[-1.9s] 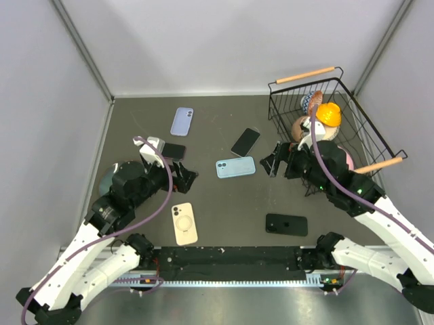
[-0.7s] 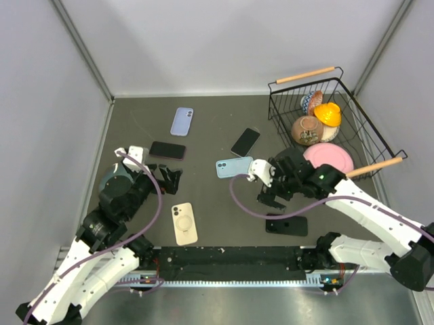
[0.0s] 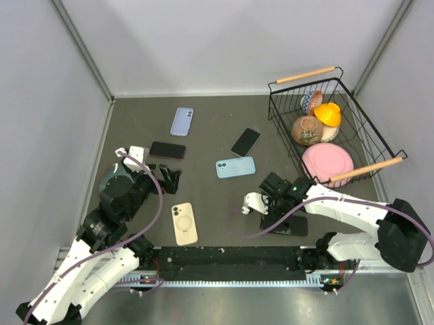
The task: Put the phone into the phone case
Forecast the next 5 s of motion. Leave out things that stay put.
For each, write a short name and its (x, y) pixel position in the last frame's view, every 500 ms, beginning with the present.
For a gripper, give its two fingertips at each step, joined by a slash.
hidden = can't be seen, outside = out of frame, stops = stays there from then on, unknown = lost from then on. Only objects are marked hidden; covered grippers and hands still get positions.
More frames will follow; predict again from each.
black phone: (286, 225) (286, 225) (286, 225) (286, 225) (270, 216) (254, 212) (241, 210) (237, 210) (236, 208) (239, 204) (239, 201)
robot's left gripper: (156, 165)/(180, 169) (156, 165)/(180, 169) (157, 165)/(181, 169) (157, 165)/(181, 169) (166, 176)/(185, 176) (199, 199)/(211, 198) (218, 203)/(227, 202) (227, 205)/(233, 203) (231, 203)/(231, 203) (231, 201)/(231, 201) (228, 196)/(228, 196)
robot's right gripper: (279, 230)/(280, 207) (280, 234)/(280, 211) (276, 232)/(277, 210) (276, 232)/(277, 211) (266, 222)/(268, 206) (242, 214)/(244, 198) (233, 213)/(234, 197) (231, 214)/(232, 198) (231, 217)/(234, 196) (233, 223)/(239, 204) (240, 202)/(241, 201)

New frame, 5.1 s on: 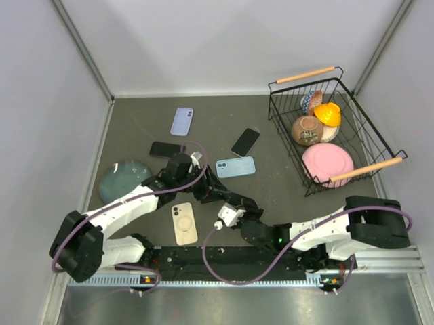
black phone: (238, 200) (251, 194) (256, 183) (259, 182) (262, 181) (268, 180) (272, 181) (263, 180) (243, 187) (234, 193) (231, 197)
light blue phone case: (235, 167) (235, 167) (235, 167) (236, 169) (236, 170) (227, 194) (229, 203) stops
robot's left gripper: (223, 197)/(229, 191) (204, 173)/(215, 169) (210, 166)/(218, 164) (213, 167)/(218, 166) (217, 168)/(217, 168) (216, 178)/(216, 178) (224, 183)/(224, 184) (202, 142)/(222, 152) (184, 152)/(190, 151) (199, 191)/(199, 191) (210, 197)/(210, 197)
robot's right gripper: (242, 199)/(242, 199) (256, 192)/(256, 192) (258, 185)/(258, 185) (261, 185)/(261, 185) (264, 184)/(264, 184) (270, 183)/(270, 183) (273, 184)/(273, 184) (266, 182)/(266, 182) (244, 188)/(244, 188) (233, 196)/(233, 196) (231, 198)/(231, 198)

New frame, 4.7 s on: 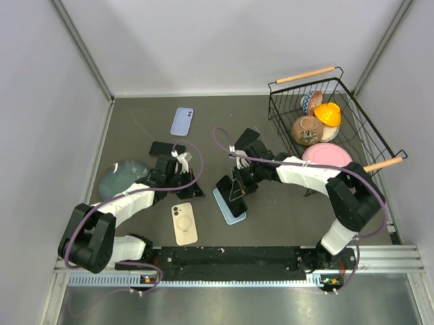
robot's left gripper: (205, 195)/(205, 195) (213, 202)/(213, 202) (216, 203)/(216, 203) (217, 203)/(217, 203) (219, 207)/(219, 207) (223, 209)/(223, 209) (220, 216)/(222, 215) (211, 206)/(223, 205) (212, 200)/(223, 198) (218, 200)/(226, 198) (219, 204)/(221, 203)
robot's right gripper: (231, 199)/(231, 199) (231, 200)/(231, 200) (230, 202)/(230, 202) (231, 205)/(231, 205) (229, 206)/(229, 206) (230, 205)/(230, 205) (233, 198)/(238, 199) (234, 196)/(247, 195) (233, 198)/(245, 197) (229, 197)/(239, 197) (225, 192)/(232, 196)

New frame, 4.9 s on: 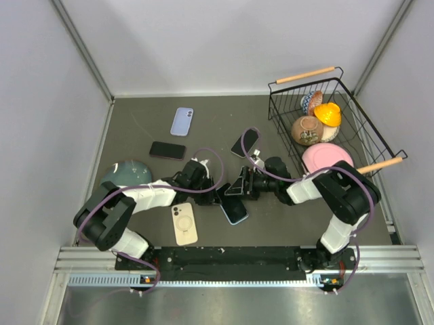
black phone: (232, 204) (229, 204) (229, 204) (230, 203) (232, 197) (227, 178) (227, 179) (227, 182) (228, 183) (228, 188) (227, 197)
light blue phone case: (232, 204) (229, 204) (229, 204) (230, 203) (232, 197) (227, 178) (227, 179) (227, 182) (228, 183) (228, 188) (227, 197)
robot's left gripper: (219, 203)/(221, 203) (218, 205)/(220, 205) (217, 206)/(220, 206) (217, 206)/(220, 206) (209, 197)/(222, 196) (211, 187)/(221, 189) (219, 185)/(224, 186) (225, 186)/(225, 186) (225, 184)/(225, 184) (225, 184)/(226, 185) (223, 200)/(224, 200)
robot's right gripper: (225, 193)/(233, 196) (225, 192)/(229, 195) (229, 194)/(230, 194) (230, 198)/(232, 198) (234, 193)/(234, 193) (232, 172)/(232, 172) (232, 175)/(232, 175) (232, 180)/(233, 180) (236, 194)/(237, 194) (237, 193)/(238, 193) (235, 184)/(240, 180)

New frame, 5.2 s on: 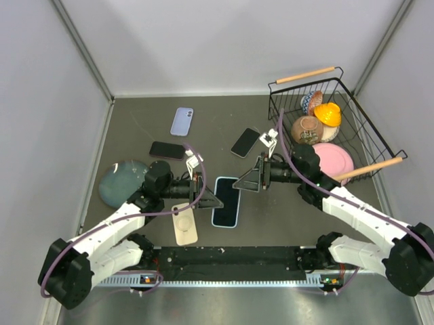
black phone: (227, 202) (227, 200) (227, 195) (228, 192) (232, 196) (237, 203) (241, 207) stops
light blue phone case: (227, 202) (227, 200) (227, 195) (228, 192) (232, 196) (237, 204) (241, 208) stops
robot's left gripper: (223, 203)/(223, 204) (223, 201)/(224, 202) (224, 197)/(225, 197) (225, 194)/(225, 194) (216, 189)/(226, 191) (188, 184)/(207, 181) (180, 188)/(200, 184) (179, 189)/(199, 184) (171, 194)/(192, 187) (169, 203)/(189, 193) (169, 213)/(190, 206)
robot's right gripper: (233, 185)/(236, 181) (235, 180)/(235, 180) (233, 188)/(237, 187) (233, 191)/(234, 191) (237, 194)/(237, 194) (244, 202)/(244, 202) (246, 204)/(247, 204) (250, 204)/(255, 204) (248, 200)/(250, 200) (246, 205)/(247, 205) (244, 201)/(250, 202)

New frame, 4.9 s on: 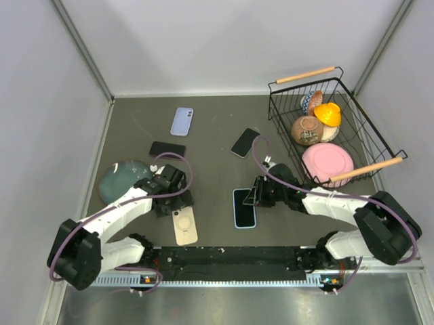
cream phone case: (184, 223) (184, 223) (184, 225) (203, 217) (209, 205) (211, 200) (213, 201) (218, 211) stops
robot's left gripper: (169, 213)/(190, 205) (170, 217)/(192, 212) (174, 217)/(191, 214) (196, 209)/(211, 205) (204, 193)/(215, 188) (207, 192)/(216, 187) (189, 182)/(207, 176) (166, 188)/(186, 178) (174, 184)/(193, 180) (182, 151)/(202, 151) (216, 126)/(236, 131)
robot's right gripper: (244, 202)/(249, 203) (241, 196)/(256, 197) (239, 195)/(252, 196) (229, 204)/(238, 202) (219, 206)/(226, 205) (215, 203)/(216, 203) (209, 202)/(209, 202) (211, 216)/(211, 216) (201, 216)/(219, 213) (215, 206)/(235, 198) (235, 201)/(253, 191)

